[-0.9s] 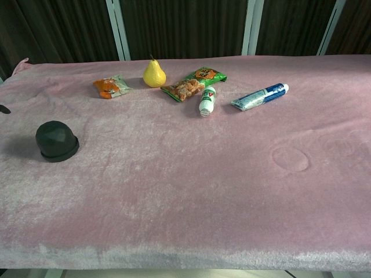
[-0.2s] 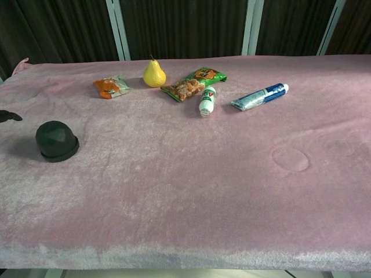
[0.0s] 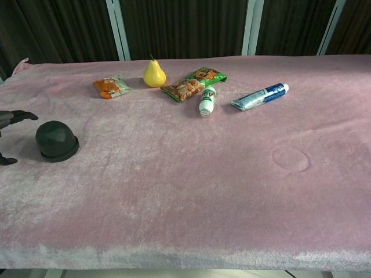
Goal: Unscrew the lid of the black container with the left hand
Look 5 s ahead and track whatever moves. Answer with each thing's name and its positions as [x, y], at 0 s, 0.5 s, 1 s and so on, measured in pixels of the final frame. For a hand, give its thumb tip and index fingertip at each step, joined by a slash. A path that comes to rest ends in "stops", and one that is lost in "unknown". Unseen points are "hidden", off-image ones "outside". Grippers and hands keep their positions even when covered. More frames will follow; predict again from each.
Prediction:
black dome lid: [56, 140] [56, 140] [56, 141] [60, 141] [53, 139] [18, 89] [39, 132] [9, 85] [19, 94] [34, 119] [31, 134]
black round container base with dice: [60, 148] [60, 148] [60, 149] [64, 149] [58, 148] [21, 97] [43, 141] [10, 94] [23, 103] [39, 127] [36, 142]
left robot hand: [17, 160]/[38, 118] [47, 160]/[68, 118] [52, 160]/[78, 117] [56, 160]/[82, 133] [50, 159]/[75, 134] [12, 109]/[37, 77] [35, 151]/[60, 125] [8, 106]/[19, 73] [18, 115]/[34, 85] [30, 138]/[55, 111] [25, 153]/[54, 117]

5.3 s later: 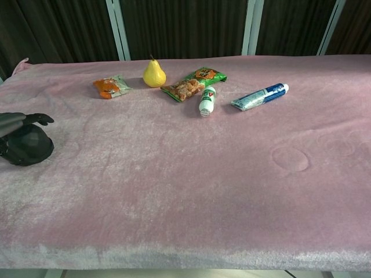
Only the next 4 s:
black dome lid: [29, 143] [30, 142] [30, 142] [30, 134] hidden hidden hidden [0, 158] [0, 158]
black round container base with dice: [34, 151] [35, 150] [35, 150] [38, 146] [43, 145] stops
left robot hand: [21, 161]/[54, 121] [21, 157]/[51, 114] [21, 152]/[48, 119] [19, 142]/[44, 118] outside outside outside outside outside

